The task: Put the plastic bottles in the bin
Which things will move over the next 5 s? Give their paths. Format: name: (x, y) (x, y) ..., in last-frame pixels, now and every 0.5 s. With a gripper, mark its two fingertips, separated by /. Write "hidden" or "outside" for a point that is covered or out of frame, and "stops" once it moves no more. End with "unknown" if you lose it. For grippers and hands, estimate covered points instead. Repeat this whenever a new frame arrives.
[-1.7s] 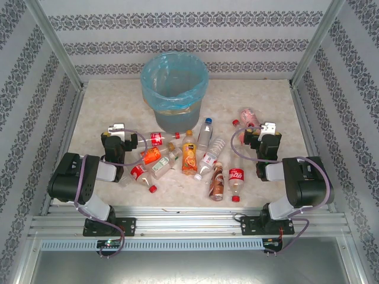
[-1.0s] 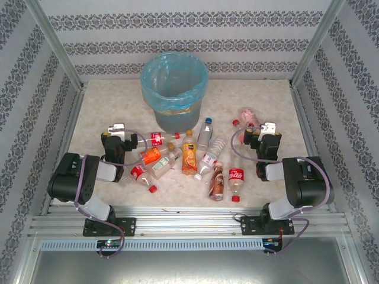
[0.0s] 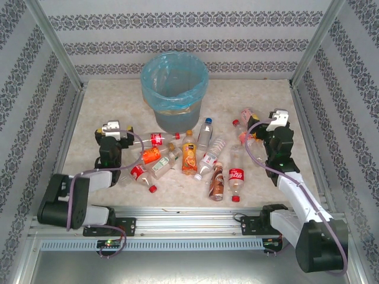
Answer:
clear cola bottle with red label: (236, 172) (236, 172) (236, 172) (237, 171) (238, 169) (236, 160) (216, 141) (201, 137) (186, 104) (175, 68) (182, 70)
robot's left gripper: (105, 129)/(127, 127) (106, 110)/(125, 106) (159, 107)/(177, 122) (174, 115)/(188, 132) (173, 113)/(187, 130) (176, 102)/(192, 117) (194, 107)/(203, 120) (201, 108)/(204, 114) (189, 88)/(195, 93) (160, 27)/(172, 29) (182, 58)/(192, 61)
robot's right gripper: (255, 115)/(275, 118) (239, 123)/(256, 124) (235, 162)/(251, 166) (231, 165)/(246, 170) (231, 166)/(241, 169) (233, 156)/(242, 158) (212, 133)/(219, 130) (193, 135)/(199, 129) (196, 128)/(211, 115) (219, 118)/(239, 107) (221, 126)/(240, 116)

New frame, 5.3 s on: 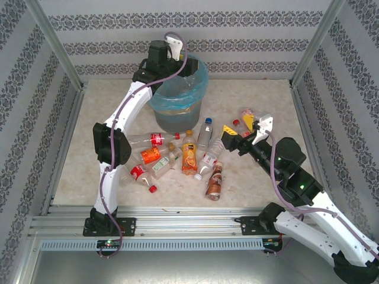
clear bottle with red cap: (249, 144) (249, 144) (249, 144) (249, 144) (249, 144) (247, 143) (244, 142) (241, 141) (236, 132) (225, 128) (222, 126)
robot's left gripper: (182, 57)/(195, 62) (184, 57)/(195, 61) (176, 52)/(189, 56) (197, 121)/(206, 131) (202, 127)/(211, 137) (200, 121)/(211, 132) (199, 118)/(211, 129) (202, 102)/(215, 113) (189, 90)/(202, 97) (205, 90)/(214, 99) (204, 85)/(212, 93)
robot's right gripper: (223, 126)/(242, 118) (224, 126)/(243, 118) (223, 117)/(240, 115) (236, 135)/(251, 136) (248, 142)/(263, 145) (242, 147)/(257, 149) (236, 151)/(248, 152) (236, 151)/(245, 151) (231, 140)/(239, 139) (219, 139)/(226, 136) (214, 139)/(220, 135)

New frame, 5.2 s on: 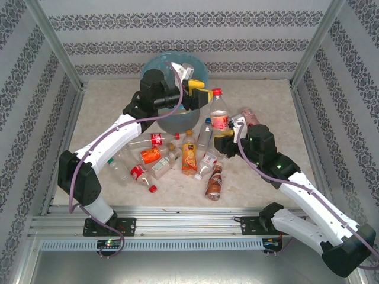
clear bottle with red cap: (220, 125) (204, 126) (194, 126) (186, 100) (181, 85) (178, 79) (179, 91) (179, 90) (179, 90) (177, 92) (176, 95)
robot's left gripper: (204, 85)/(212, 93) (193, 85)/(200, 91) (191, 90)/(193, 93) (175, 65)/(179, 67) (153, 23)/(160, 24) (169, 45)/(174, 46) (176, 63)/(181, 65) (177, 64)/(182, 66) (177, 64)/(182, 66) (178, 60)/(183, 63) (178, 71)/(183, 74)
robot's right gripper: (214, 137)/(220, 134) (200, 135)/(206, 130) (189, 139)/(195, 134) (198, 131)/(212, 122) (218, 131)/(232, 125) (222, 131)/(236, 127) stops

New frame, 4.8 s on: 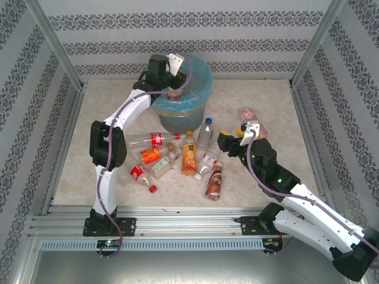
pink fruit drink bottle: (253, 125) (253, 125) (253, 125) (253, 125) (253, 125) (254, 126) (254, 126) (253, 128) (255, 116) (233, 99) (220, 92)
robot's left gripper: (179, 72)/(184, 75) (171, 68)/(183, 73) (172, 60)/(184, 65) (162, 41)/(175, 46) (192, 77)/(204, 87) (208, 116)/(217, 127) (194, 126)/(204, 140) (192, 126)/(202, 140) (187, 123)/(199, 140) (194, 113)/(206, 139) (195, 108)/(208, 125)
robot's right gripper: (221, 131)/(236, 130) (220, 132)/(235, 130) (218, 133)/(232, 132) (225, 121)/(241, 122) (254, 119)/(271, 124) (247, 122)/(263, 125) (246, 122)/(258, 123) (243, 124)/(257, 126) (247, 118)/(257, 120) (227, 91)/(237, 92) (212, 84)/(218, 85)

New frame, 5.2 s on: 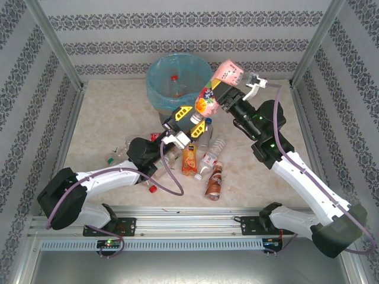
pink fruit drink bottle: (217, 90) (218, 89) (219, 89) (218, 89) (217, 88) (207, 76) (182, 47) (162, 34) (170, 74) (172, 91) (174, 89)
robot's left gripper: (192, 107)/(203, 120) (190, 107)/(200, 117) (188, 108)/(198, 118) (190, 110)/(199, 118) (191, 110)/(198, 117) (189, 109)/(195, 115) (169, 90)/(176, 94) (144, 50)/(151, 53) (158, 82)/(163, 85) (163, 92)/(169, 95) (166, 88)/(176, 93)
robot's right gripper: (214, 81)/(219, 83) (218, 79)/(220, 82) (218, 80)/(220, 83) (216, 80)/(218, 83) (215, 79)/(217, 82) (215, 78)/(218, 83) (224, 78)/(230, 86) (228, 86)/(237, 94) (235, 93)/(243, 102) stops

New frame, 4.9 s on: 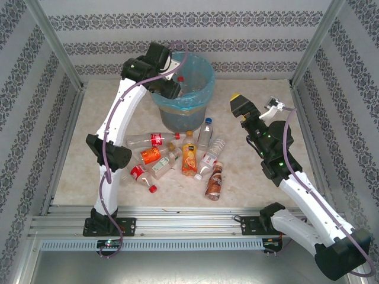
robot's left gripper: (165, 88)/(175, 93) (170, 82)/(177, 85) (169, 78)/(175, 80) (167, 74)/(173, 76) (168, 82)/(173, 85) (168, 83)/(173, 85) (168, 82)/(178, 85) (165, 53)/(182, 57) (168, 71)/(184, 79) (164, 115)/(178, 125) (160, 112)/(174, 122)
robot's right gripper: (234, 95)/(242, 104) (233, 96)/(241, 106) (232, 97)/(240, 106) (230, 97)/(239, 107) (229, 100)/(238, 110) (227, 102)/(235, 112) (226, 103)/(235, 114) (222, 103)/(232, 113) (207, 118)/(222, 122) (206, 176)/(224, 177) (210, 187)/(226, 190)

